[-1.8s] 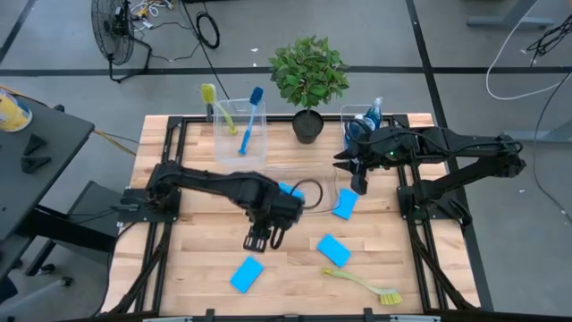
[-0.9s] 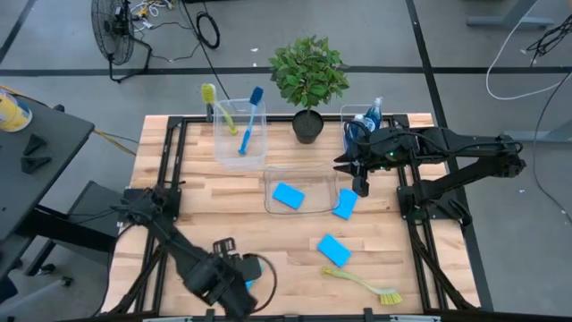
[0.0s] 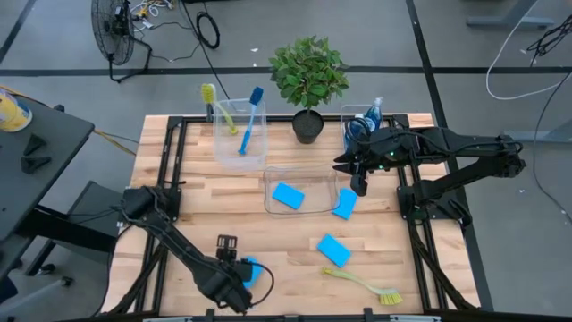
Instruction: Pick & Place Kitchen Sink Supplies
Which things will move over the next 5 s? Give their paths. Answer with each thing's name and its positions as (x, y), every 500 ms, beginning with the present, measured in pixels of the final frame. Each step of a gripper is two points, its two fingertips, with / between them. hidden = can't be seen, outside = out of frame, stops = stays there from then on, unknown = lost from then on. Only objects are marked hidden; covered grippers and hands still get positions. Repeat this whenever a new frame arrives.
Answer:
blue sponge: (247, 275) (247, 275) (247, 275) (247, 275) (247, 275) (247, 276) (247, 276) (247, 277) (248, 277) (257, 256) (270, 220)
robot's left gripper: (228, 257)/(227, 267) (235, 249)/(234, 260) (240, 255)/(243, 264) (245, 257)/(250, 265) (245, 263)/(251, 270) (245, 265)/(251, 271) (242, 262)/(247, 268) (243, 265)/(248, 271) (246, 268)/(247, 268) (255, 252)/(255, 252) (268, 207)/(268, 207)

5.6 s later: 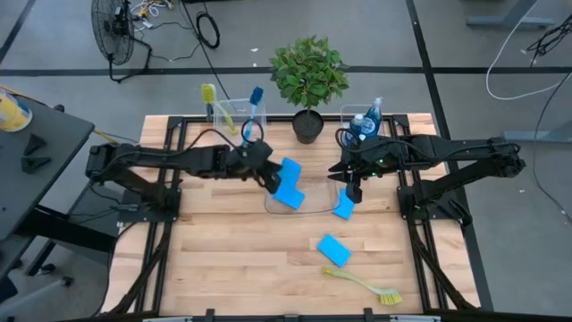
blue sponge: (286, 177) (297, 181) (307, 184) (310, 185) stops
robot's left gripper: (282, 168)/(282, 168) (291, 170)/(292, 171) (292, 177)/(296, 182) (303, 192)/(304, 197) (302, 193)/(304, 199) (301, 198)/(302, 204) (297, 222)/(298, 228) (289, 245)/(289, 252) stops
robot's right gripper: (329, 177)/(330, 171) (329, 177)/(330, 171) (338, 181)/(339, 175) (357, 191)/(359, 185) (364, 195)/(365, 190) (369, 224)/(370, 218) (370, 269)/(370, 264) (376, 288)/(375, 284) (374, 302)/(372, 298) (366, 311)/(366, 308) (368, 290)/(369, 287)

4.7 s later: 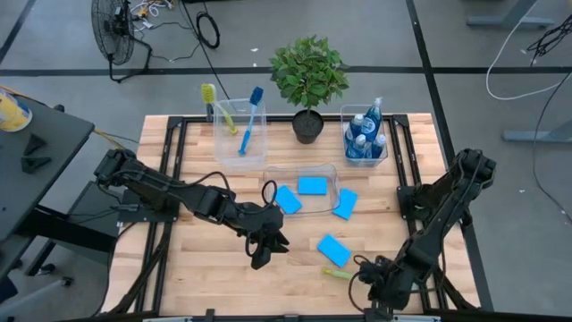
yellow and white dish brush: (362, 284) (362, 284) (362, 284) (362, 284) (362, 284) (362, 284) (362, 284) (361, 286) (352, 275) (337, 250) (324, 220)
robot's left gripper: (289, 244)/(288, 251) (288, 244)/(288, 251) (290, 237)/(291, 244) (291, 232)/(292, 239) (291, 232)/(292, 239) (289, 232)/(290, 239) (288, 231)/(289, 238) (288, 232)/(288, 238) (291, 229)/(292, 236) (294, 193)/(293, 202) (282, 155)/(282, 163)
robot's right gripper: (369, 300)/(369, 297) (364, 289)/(364, 286) (362, 291)/(361, 287) (359, 284)/(358, 273) (353, 287)/(353, 274) (353, 284)/(352, 271) (354, 287)/(354, 275) (355, 283)/(355, 281) (348, 275)/(348, 274) (330, 246)/(331, 245) (320, 216)/(321, 215)

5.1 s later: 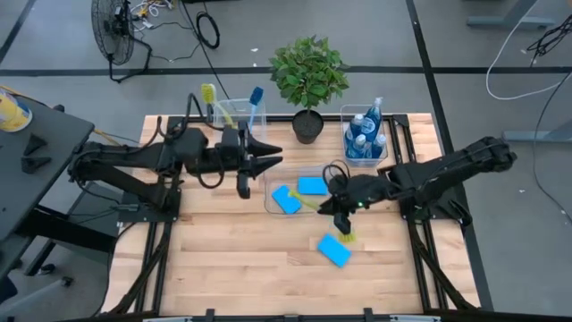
yellow and white dish brush: (322, 214) (317, 174) (307, 147) (298, 134) (291, 143) (289, 150) (289, 153) (288, 152) (280, 147) (266, 139) (253, 128)
robot's left gripper: (282, 151)/(283, 159) (281, 142)/(283, 149) (277, 137)/(280, 144) (280, 130)/(282, 137) (288, 128)/(295, 143) (292, 124)/(298, 136) (296, 129)/(299, 137) (296, 130)/(298, 134) (289, 124)/(291, 129) (269, 117)/(271, 121) (255, 104)/(258, 106)
robot's right gripper: (319, 212)/(319, 211) (315, 173)/(316, 172) (304, 143)/(305, 141) (297, 131)/(297, 129) (289, 140)/(290, 138) (288, 146)/(289, 144) (288, 150)/(288, 149) (288, 152)/(288, 150) (288, 154)/(288, 144) stops

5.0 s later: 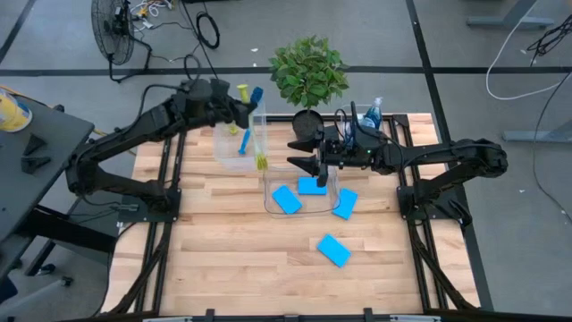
yellow and white dish brush: (253, 128) (250, 130) (251, 136) (253, 137) (255, 138) (256, 139) (256, 140) (249, 143) stops
robot's left gripper: (255, 104)/(258, 106) (247, 108)/(251, 108) (244, 115)/(247, 113) (240, 117)/(242, 114) (236, 117)/(241, 114) (231, 125)/(237, 121) (231, 126)/(238, 122) (232, 130)/(243, 126) (242, 125)/(252, 119) (256, 105)/(260, 102) (264, 120)/(265, 122)

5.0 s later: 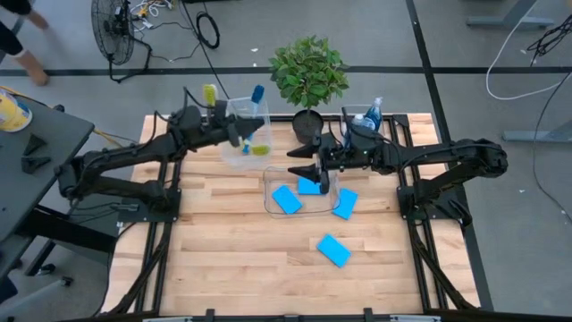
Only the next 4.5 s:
robot's left gripper: (264, 120)/(265, 122) (268, 147)/(268, 147) (268, 164)/(268, 164) (266, 173)/(266, 173) (266, 178)/(266, 178) (266, 176)/(266, 177) (266, 174)/(266, 174) (266, 170)/(266, 170) stops
robot's right gripper: (288, 169)/(288, 154) (290, 173)/(288, 161) (306, 191)/(304, 186) (332, 207)/(332, 207) (353, 215)/(353, 215) (359, 202)/(359, 202) (357, 208)/(357, 208) (354, 209)/(354, 209) (358, 207)/(358, 207) (358, 201)/(359, 201)

